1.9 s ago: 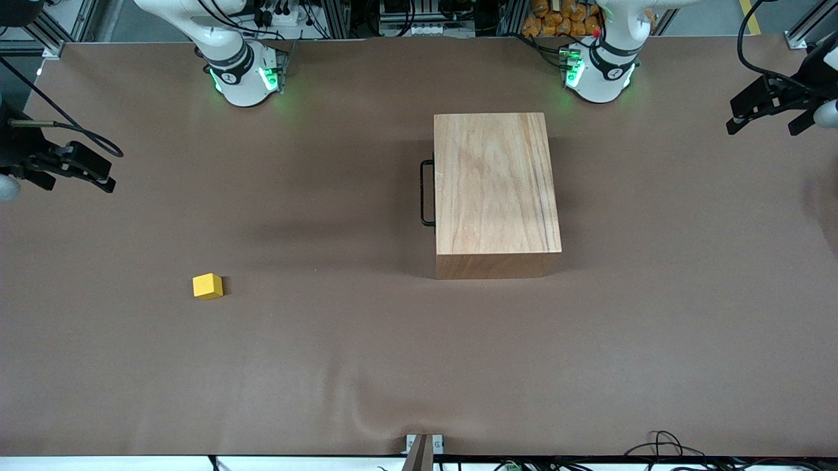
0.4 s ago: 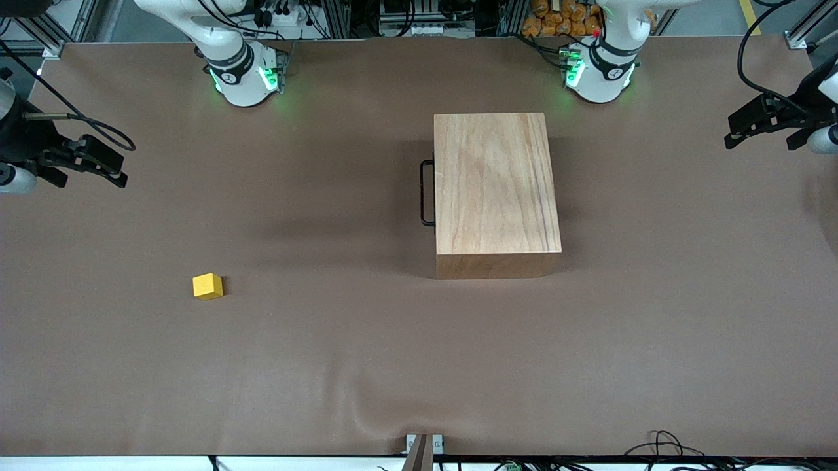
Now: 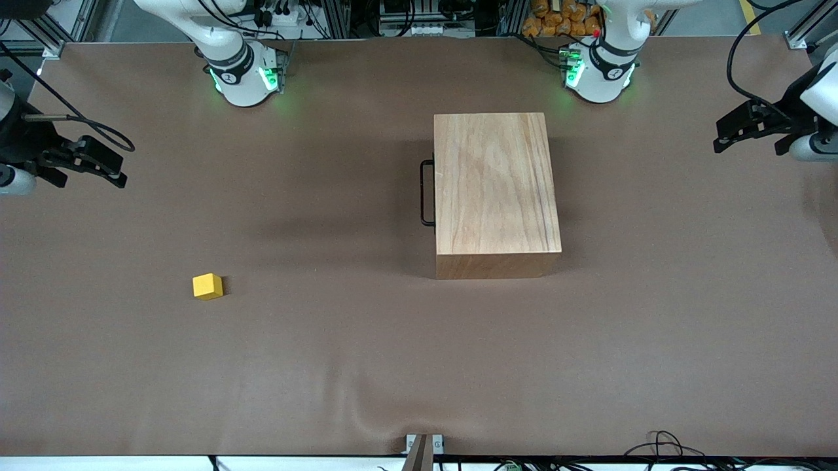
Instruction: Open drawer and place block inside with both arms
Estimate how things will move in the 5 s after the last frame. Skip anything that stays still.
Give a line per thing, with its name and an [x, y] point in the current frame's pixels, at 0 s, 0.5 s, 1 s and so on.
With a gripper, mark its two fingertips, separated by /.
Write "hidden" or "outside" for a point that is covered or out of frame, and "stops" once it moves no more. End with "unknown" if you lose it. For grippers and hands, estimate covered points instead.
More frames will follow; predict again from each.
robot's left gripper: [718, 148]/[775, 149] [671, 162]/[726, 160] [627, 179]/[683, 175] [539, 203]/[590, 193] [465, 214]/[512, 202] [414, 213]/[457, 202] [392, 213]/[433, 205] [379, 205]/[419, 199] [383, 195]/[419, 191] [390, 194]/[425, 190] [393, 198]/[427, 194]
robot's right gripper: [68, 183]/[123, 183] [65, 184]/[120, 185] [65, 184]/[120, 185] [70, 188]/[124, 188] [77, 193]/[130, 194] [89, 193]/[141, 193] [100, 209]/[149, 210] [86, 210]/[133, 214] [77, 213]/[123, 219] [71, 220]/[115, 227] [80, 227]/[122, 234]

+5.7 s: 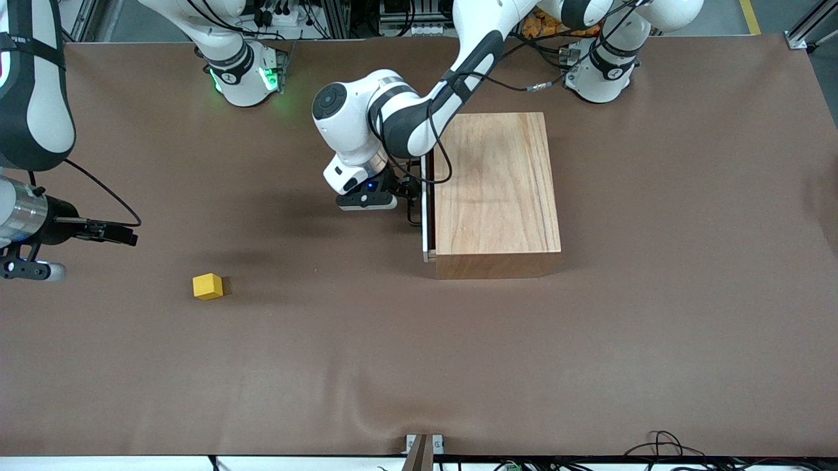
yellow block: [207, 285] [207, 285] [207, 285] [207, 285] [207, 285] [207, 285] [207, 285] [206, 285] [181, 279] [242, 250] [291, 227]
wooden drawer with black handle: [471, 195] [448, 195] [423, 196] stops
robot's left gripper: [377, 204]/[411, 203] [354, 200]/[389, 202] [326, 199]/[362, 205] [316, 181]/[357, 187] [434, 160]/[489, 153] [634, 201]/[685, 178] [778, 215]/[826, 201] [794, 200]/outside [748, 186]/[805, 179] [715, 156]/[770, 153] [719, 115]/[777, 113]
robot's right gripper: [91, 235]/[133, 240] [102, 245]/[144, 247] [118, 247]/[157, 249] [138, 259]/[175, 258] [158, 284]/[193, 273] [187, 291]/[220, 283] [192, 293]/[225, 285] [196, 290]/[215, 285] [169, 282]/[190, 279] [219, 252]/[241, 253] [300, 219]/[320, 228]

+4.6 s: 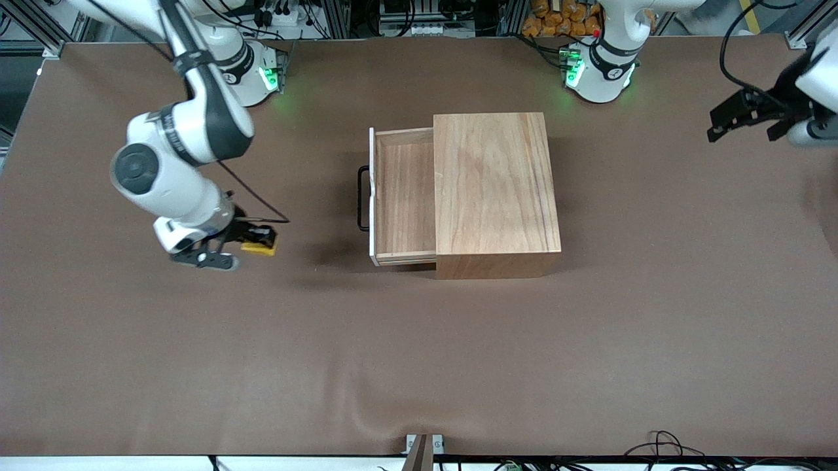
yellow block: [259, 242] [304, 221] [348, 201] [374, 197] [393, 198] [403, 198] stops
robot's left gripper: [712, 138]/[767, 136] [721, 114]/[778, 112] [730, 124]/[787, 120] [745, 125]/[802, 119] [750, 119]/[806, 112] [750, 118]/[807, 112] [749, 118]/[806, 112] [754, 118]/[810, 111] [757, 116]/[814, 108] [761, 115]/[818, 108] [810, 109]/outside
robot's right gripper: [248, 242]/[270, 244] [310, 211]/[328, 222] [344, 191]/[355, 210] [370, 187]/[372, 208] [393, 188]/[393, 209] [404, 184]/[404, 209] [394, 176]/[394, 214] [338, 183]/[349, 223] [252, 185]/[276, 221] [189, 188]/[224, 212] [95, 183]/[139, 186]

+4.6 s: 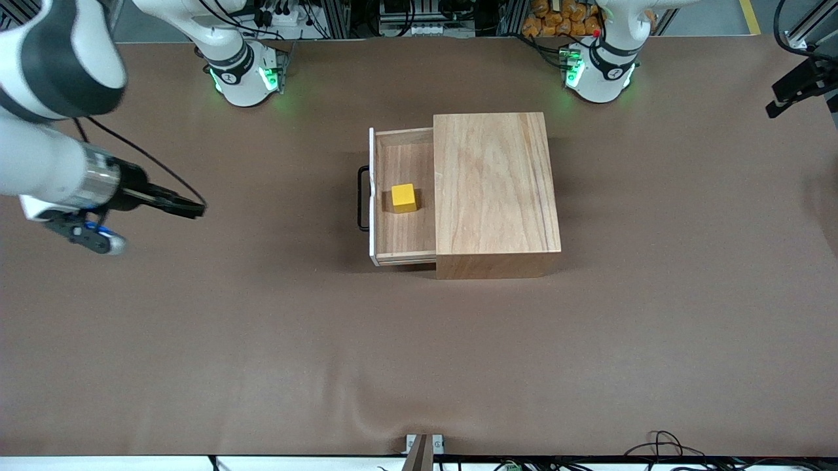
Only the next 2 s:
robot's left gripper: [771, 113]/[829, 107] [822, 106]/outside [805, 110]/outside [778, 110]/[836, 112] [745, 111]/[803, 112]
robot's right gripper: [165, 193]/[203, 210] [88, 174]/[134, 175] [71, 163]/[120, 159] stops

